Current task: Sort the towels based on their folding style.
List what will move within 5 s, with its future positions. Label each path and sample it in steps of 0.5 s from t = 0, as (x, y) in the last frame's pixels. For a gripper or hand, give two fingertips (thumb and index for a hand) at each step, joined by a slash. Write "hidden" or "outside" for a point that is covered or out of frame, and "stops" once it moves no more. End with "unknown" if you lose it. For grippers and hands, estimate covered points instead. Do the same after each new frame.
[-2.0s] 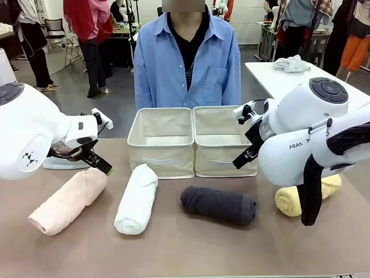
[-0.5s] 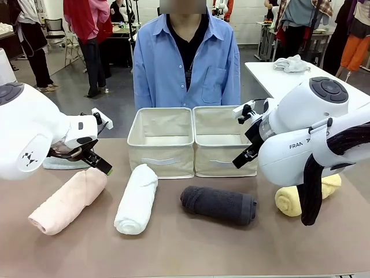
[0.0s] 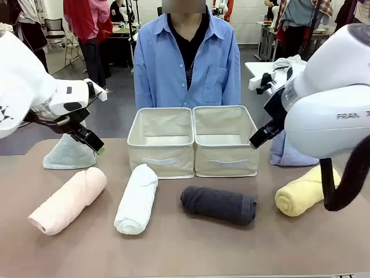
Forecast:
hand on the right: outside outside outside outside outside outside outside outside outside (219, 111)/(225, 110) (202, 199)/(213, 209)
robot's left gripper: (105, 162)/(86, 150) (76, 107)/(55, 93) (70, 96)/(48, 82) (71, 97)/(49, 84) (30, 67)/(36, 68) outside outside outside stops
robot's right gripper: (265, 141)/(244, 155) (310, 86)/(280, 100) (317, 75)/(286, 91) (314, 79)/(287, 94) (342, 66)/(353, 69) outside outside outside stops

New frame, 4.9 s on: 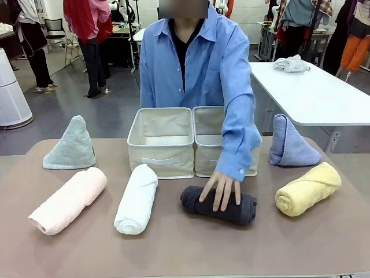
dark gray rolled towel: (219, 205) (220, 197) (225, 125) (223, 109) (221, 133) stops
hand on the right: (201, 201)/(215, 210) (208, 191)/(206, 206) (219, 113)/(214, 123) (223, 102)/(217, 110) (214, 129)/(213, 138) (202, 102)/(206, 108) outside outside outside outside outside
robot's left gripper: outside outside outside (3, 84)/(7, 69) (41, 114)/(45, 94) (45, 123)/(48, 105) (47, 123)/(52, 105) (63, 123)/(74, 107) (70, 128)/(82, 116) (78, 132)/(83, 128) (81, 129)/(81, 129)

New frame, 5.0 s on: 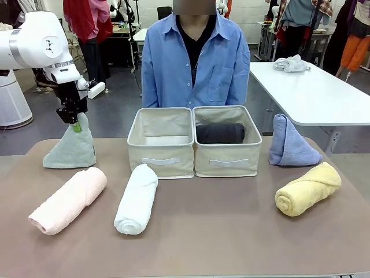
pink rolled towel: (68, 201) (68, 201) (68, 201) (68, 201) (68, 201) (86, 147) (156, 105) (220, 110) (224, 136) (223, 142) (223, 141)
green triangle-folded towel: (72, 147) (68, 138) (54, 122) (11, 142) hidden hidden hidden (36, 128) (57, 129) (58, 126) (63, 118)
hand on the left: outside outside (149, 107)/(140, 114) (101, 165)/(75, 174) (86, 194)/(49, 196) (90, 145)/(60, 146) (153, 104)/(141, 107) (220, 107)/(223, 115) (229, 131)/(232, 139) (220, 121)/(222, 128) (193, 83)/(194, 89)
robot's left gripper: (81, 129)/(81, 129) (77, 129)/(80, 127) (60, 98)/(62, 95) (15, 114)/(17, 110) outside outside outside (48, 104)/(50, 100) (52, 105)/(55, 102) (57, 107)/(59, 103) (65, 97)/(68, 93)

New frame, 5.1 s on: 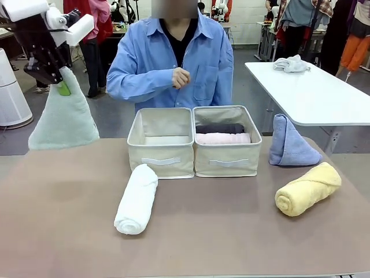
white rolled towel: (136, 200) (136, 200) (136, 200) (136, 200) (136, 200) (135, 175) (180, 102) (221, 115) (226, 136) (223, 150) (223, 149)
green triangle-folded towel: (64, 116) (76, 116) (95, 115) (57, 122) (6, 132) (7, 130) (31, 120) (83, 114) (95, 113) (103, 110) (134, 103)
hand on the left: (188, 76)/(188, 82) (184, 77)/(186, 84) (180, 99)/(182, 106) (166, 147)/(151, 158) (150, 201)/(113, 217) (149, 167)/(110, 178) (177, 87)/(169, 97) (224, 105)/(227, 113) (237, 128)/(236, 136) (239, 143)/(234, 151) (241, 143)/(233, 151)
hand on the right: outside outside outside outside outside outside outside outside outside (230, 105)/(231, 109) (224, 106)/(224, 111)
robot's left gripper: (67, 94)/(70, 90) (79, 94)/(83, 90) (103, 91)/(106, 88) (15, 92)/(20, 87) outside outside (7, 99)/(11, 94) (90, 88)/(93, 84) (95, 88)/(98, 84) (103, 87)/(105, 83) (142, 76)/(144, 73)

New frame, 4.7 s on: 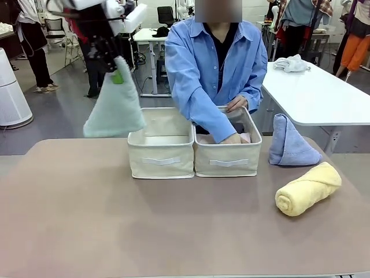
pink rolled towel: (223, 141) (223, 138) (223, 136) stops
white rolled towel: (223, 151) (224, 149) (224, 146) stops
green triangle-folded towel: (116, 105) (147, 102) (157, 108) (161, 116) (164, 125) (169, 135) (171, 143) (172, 150) stops
hand on the left: (240, 143)/(234, 152) (242, 143)/(232, 151) (241, 143)/(229, 151) (240, 144)/(227, 151) (241, 144)/(229, 151) (245, 141)/(237, 150) (244, 141)/(236, 150) (242, 141)/(232, 150) (240, 141)/(234, 147) (236, 139)/(236, 146) (232, 109)/(232, 116)
hand on the right: (227, 105)/(227, 111) (222, 106)/(222, 112) (219, 107)/(219, 112) (215, 107)/(216, 111) (214, 107)/(215, 111) (215, 106)/(216, 111) (215, 106)/(216, 111) (214, 107)/(216, 111) (215, 106)/(218, 110) (217, 104)/(220, 109) (214, 103)/(218, 107)
robot's left gripper: (118, 82)/(121, 78) (154, 78)/(156, 75) (169, 85)/(171, 82) (171, 94)/(173, 92) (174, 101)/(175, 99) (178, 114)/(180, 111) (178, 133)/(179, 131) (176, 143)/(176, 141) (174, 146)/(177, 137) (173, 147)/(176, 137) (173, 145)/(176, 133)

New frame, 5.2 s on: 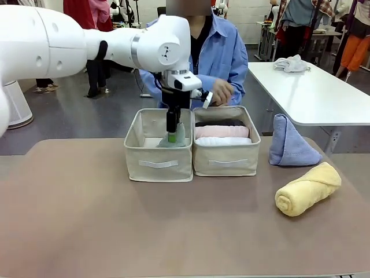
yellow rolled towel: (308, 189) (308, 189) (308, 189) (308, 189) (308, 189) (308, 189) (308, 189) (308, 189) (308, 189) (307, 189) (309, 174)
hand on the left: (231, 90)/(230, 97) (190, 72)/(187, 74) (183, 71)/(181, 73) (183, 73)/(181, 75) outside outside outside outside outside outside outside
hand on the right: (212, 103)/(216, 106) outside outside outside outside outside outside outside (267, 106)/(279, 114) (299, 156)/(317, 175) (307, 158)/(319, 179)
robot's left gripper: (173, 141)/(176, 129) (136, 106)/(146, 94) (81, 110)/(92, 93) (71, 118)/(82, 101) (73, 117)/(84, 100) (20, 89)/(42, 73) outside outside stops
robot's right gripper: outside outside outside outside outside outside outside (331, 80)/(332, 87) (324, 96)/(325, 110) outside outside

